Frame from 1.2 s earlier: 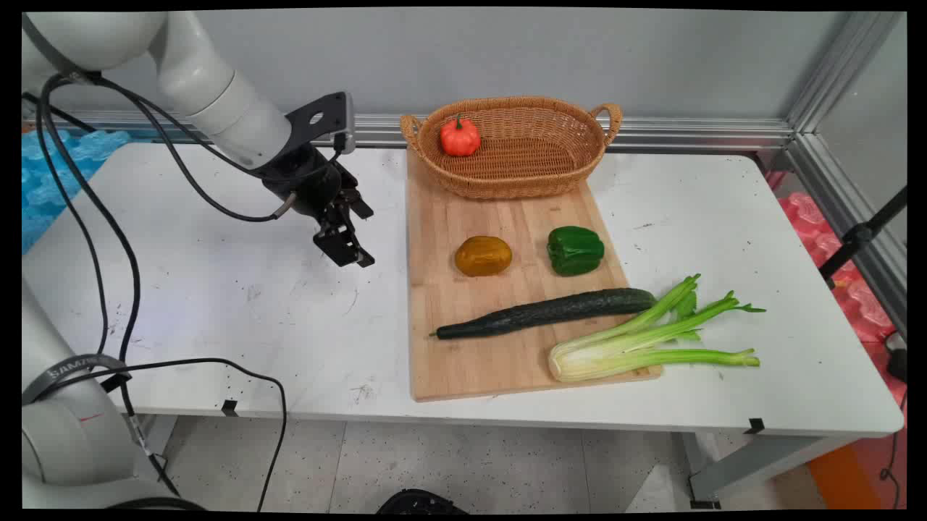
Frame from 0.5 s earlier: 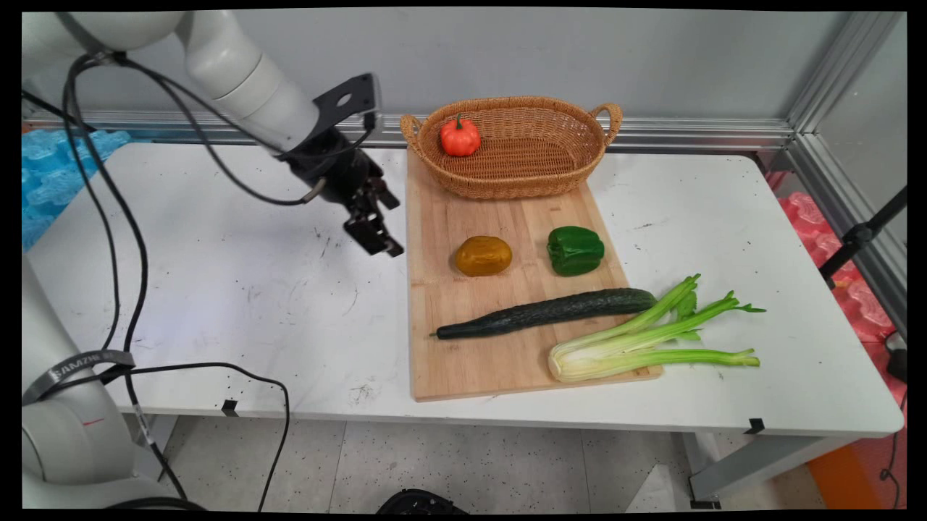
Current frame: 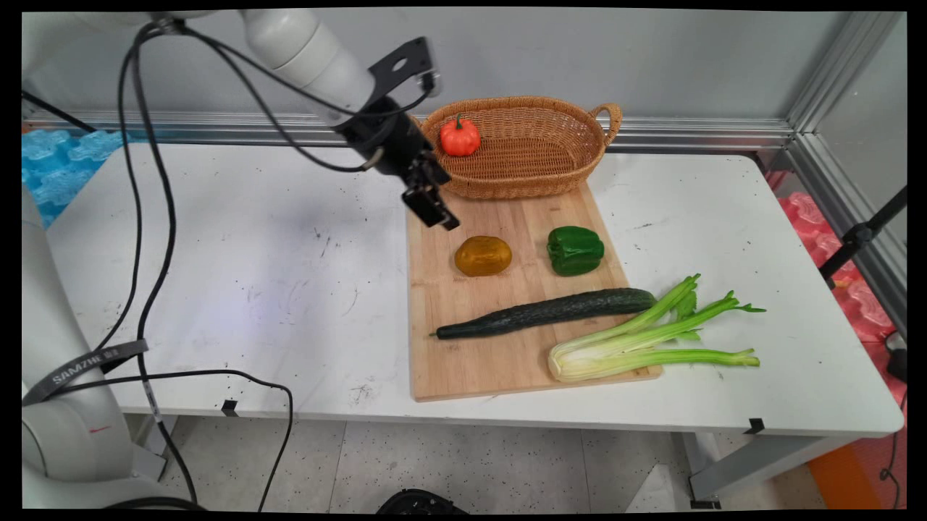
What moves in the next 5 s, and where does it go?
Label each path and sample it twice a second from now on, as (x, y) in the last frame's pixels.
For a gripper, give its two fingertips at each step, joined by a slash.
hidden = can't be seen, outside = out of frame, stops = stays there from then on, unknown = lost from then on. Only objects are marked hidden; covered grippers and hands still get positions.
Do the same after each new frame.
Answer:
yellow-brown potato: (482, 256) (482, 256) (482, 256) (483, 256) (483, 256) (485, 253) (494, 237) (515, 194) (531, 138) (524, 113) (519, 118)
robot gripper: (453, 226)/(445, 179) (472, 240)/(464, 194) (491, 253)/(483, 208) (497, 262)/(490, 221) (494, 266)/(487, 233) (494, 266)/(487, 239) (504, 250)/(497, 223) (525, 207)/(518, 180) (539, 150)/(531, 124) (533, 125)/(524, 102) (527, 130)/(519, 106)

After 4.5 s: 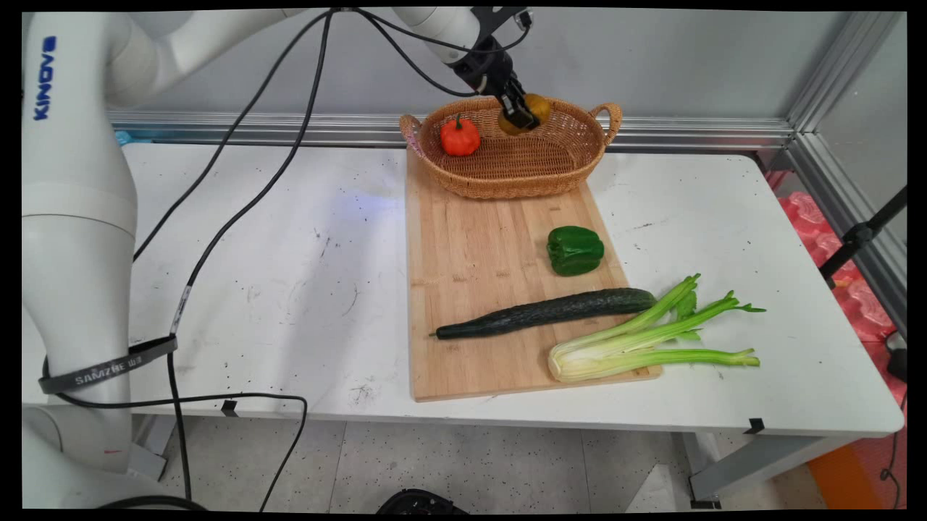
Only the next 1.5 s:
yellow-brown potato: (524, 113) (519, 118) (513, 123) (508, 127)
robot gripper: (533, 124)/(524, 101) (528, 129)/(519, 106) (522, 134)/(514, 110) (517, 139)/(510, 114)

